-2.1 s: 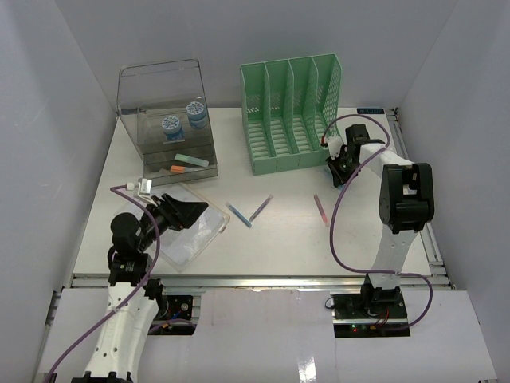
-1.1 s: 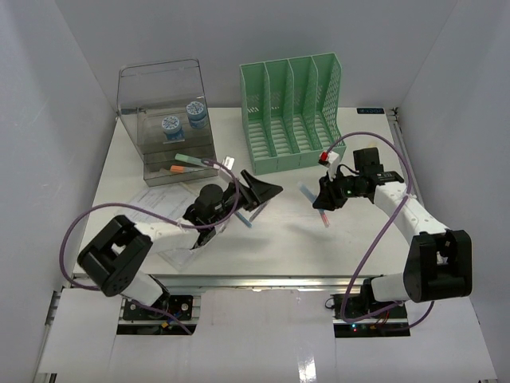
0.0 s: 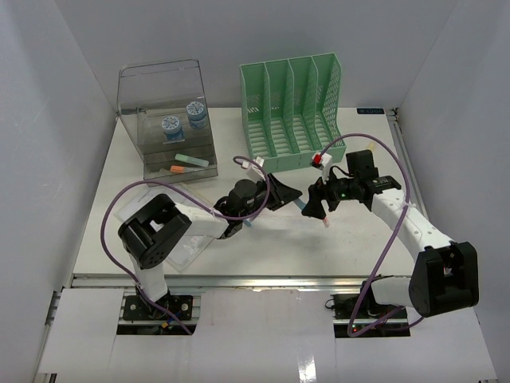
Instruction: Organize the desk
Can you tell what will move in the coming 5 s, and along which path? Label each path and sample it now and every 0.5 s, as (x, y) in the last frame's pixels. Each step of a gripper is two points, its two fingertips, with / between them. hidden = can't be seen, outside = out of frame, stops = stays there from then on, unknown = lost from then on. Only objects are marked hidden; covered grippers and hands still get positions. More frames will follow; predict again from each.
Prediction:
blue highlighter: (302, 205) (235, 183) (178, 164) (180, 167) (179, 172) stops
yellow highlighter: (367, 152) (367, 152) (367, 152) (367, 152) (368, 152) (368, 152) (367, 157) (361, 170) (330, 202) (327, 209) (324, 212)
robot's left gripper: (298, 193)/(301, 192) (199, 169)/(200, 166) (170, 165)/(169, 154) (162, 162)/(161, 143) (171, 176)/(182, 167) (190, 207)/(200, 205) (194, 212)/(202, 210) (206, 216)/(212, 212) (257, 217)/(266, 214) (306, 201)/(316, 199) (318, 198)/(321, 197)
robot's right gripper: (301, 212)/(311, 199) (308, 216)/(319, 199) (315, 211)/(329, 196) (341, 170)/(363, 168) (356, 139)/(378, 146) (357, 148)/(371, 153) (361, 155)/(366, 157) (354, 175)/(360, 177) (330, 205)/(334, 202) (324, 213)/(326, 209) (322, 213)/(325, 209)

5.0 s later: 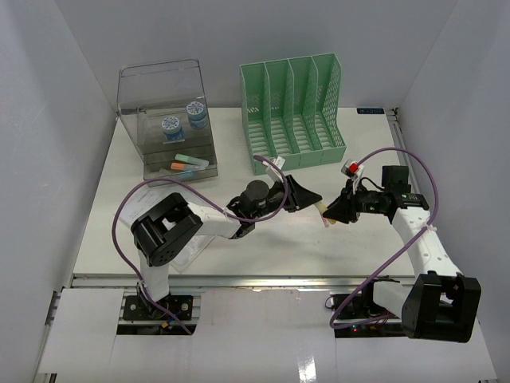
blue highlighter: (177, 173) (177, 173) hidden (177, 173) (177, 173) (177, 173) (176, 167) (175, 156) stops
yellow highlighter: (325, 211) (308, 217) (212, 173) (181, 161) (187, 161) (187, 161) (186, 157) (185, 148) stops
smoky transparent drawer: (180, 165) (180, 165) (180, 165) (180, 165) (180, 165) (180, 165) (179, 160) (178, 150) stops
robot's left gripper: (318, 197)/(322, 197) (303, 203)/(305, 202) (198, 168)/(199, 165) (169, 159)/(169, 148) (164, 157)/(166, 144) (177, 193)/(177, 193) (183, 179)/(183, 179) (181, 162)/(182, 153) (179, 159)/(180, 150) (179, 161)/(179, 161) (182, 163)/(182, 163)
robot's right gripper: (322, 213)/(325, 209) (319, 219)/(328, 202) (321, 218)/(331, 199) (322, 218)/(333, 200) (323, 217)/(334, 200) (323, 217)/(334, 199) (324, 216)/(336, 199) stops

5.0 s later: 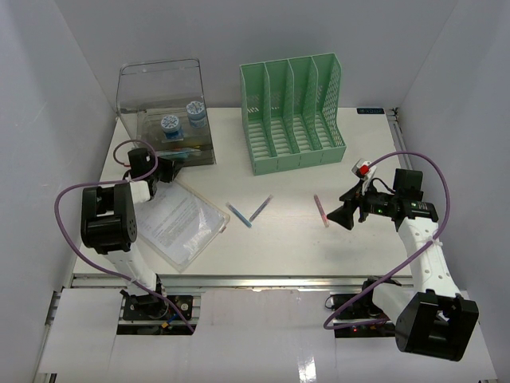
smoky transparent drawer: (178, 150) (177, 148) (177, 148) (177, 148) (177, 148) (177, 148) (177, 148) (177, 150) (177, 157) (176, 169) (176, 170)
robot's left gripper: (182, 162)/(182, 162) (179, 161)/(180, 151) (178, 164)/(181, 149) (178, 178)/(180, 167) (178, 169)/(178, 163) (177, 167)/(177, 161) (175, 162)/(175, 156) (174, 157)/(174, 156) (174, 169)/(173, 168) (170, 181)/(170, 178) (157, 178)/(163, 167)

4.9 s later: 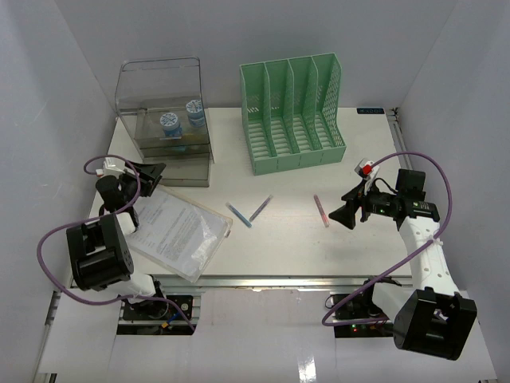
blue pen: (239, 215) (239, 215) (239, 215) (239, 215) (241, 212) (220, 183) (204, 172) (189, 174) stops
pink pen: (321, 211) (321, 211) (321, 211) (321, 211) (321, 211) (321, 211) (321, 211) (321, 211) (321, 211) (310, 208) (291, 203)
robot's left gripper: (160, 175)/(164, 165) (184, 193)/(194, 184) (225, 206)/(240, 197) (232, 215)/(244, 208) (240, 213)/(242, 211) (236, 205)/(239, 204) (189, 175)/(190, 173) (187, 168)/(187, 157) (189, 166)/(193, 156) (179, 185)/(195, 185) (188, 201)/(200, 198)
robot's right gripper: (329, 214)/(341, 198) (327, 220)/(339, 201) (330, 211)/(348, 200) (332, 208)/(352, 198) (335, 206)/(355, 196) (336, 205)/(357, 194) (337, 205)/(357, 194) (336, 207)/(356, 196) (313, 215)/(330, 202) (319, 218)/(329, 212) (312, 216)/(313, 215)

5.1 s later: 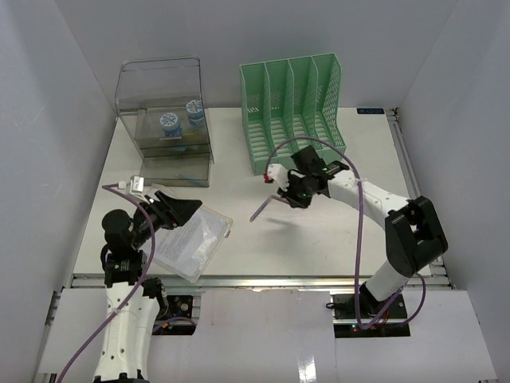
pink pen: (288, 202) hidden hidden (194, 156) stops
purple pen: (261, 208) (261, 208) (261, 208) (261, 208) (261, 208) (259, 207) (237, 198) (191, 174) (184, 160) (188, 162) (188, 162)
robot's left gripper: (188, 203)/(200, 201) (180, 211)/(193, 208) (180, 217)/(195, 213) (198, 213)/(208, 207) (251, 205)/(269, 209) (257, 200)/(267, 205) (253, 205)/(255, 205) (190, 175)/(190, 174) (177, 153)/(175, 144) (168, 160)/(168, 159) (171, 191)/(171, 191)
robot's right gripper: (291, 205)/(291, 203) (199, 165)/(199, 163) (183, 173)/(187, 151) (257, 166)/(262, 138) (319, 211)/(329, 191) (324, 211)/(336, 191) (327, 210)/(339, 189) stops

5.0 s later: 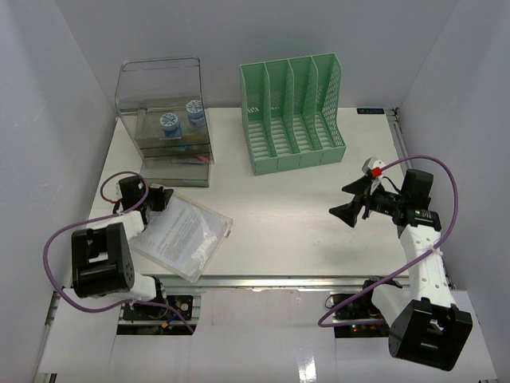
smoky transparent drawer: (176, 170) (177, 160) (177, 152) stops
blue pen: (189, 177) (190, 167) (190, 159) stops
purple pen: (188, 162) (188, 156) (188, 151) hidden hidden hidden hidden hidden hidden hidden hidden
clear document pouch: (175, 231) (175, 231) (175, 231) (175, 231) (175, 231) (175, 231) (174, 231) (184, 228) (208, 219) (222, 215) (220, 214)
robot's left gripper: (171, 190)/(171, 190) (177, 182)/(177, 180) (177, 168)/(177, 159) (175, 173)/(175, 162) (156, 183)/(162, 166) (176, 211)/(182, 196) (175, 219)/(183, 205) (175, 221)/(184, 208) (181, 229)/(189, 214) (193, 241)/(197, 224) (202, 244)/(206, 226)
robot's right gripper: (329, 209)/(341, 189) (329, 209)/(342, 189) (329, 209)/(342, 190) (331, 208)/(344, 190) (315, 216)/(325, 198) (233, 213)/(243, 197) (217, 224)/(228, 213) (221, 234)/(221, 233) (243, 207)/(243, 207) (264, 198)/(264, 198) (261, 194)/(262, 193)

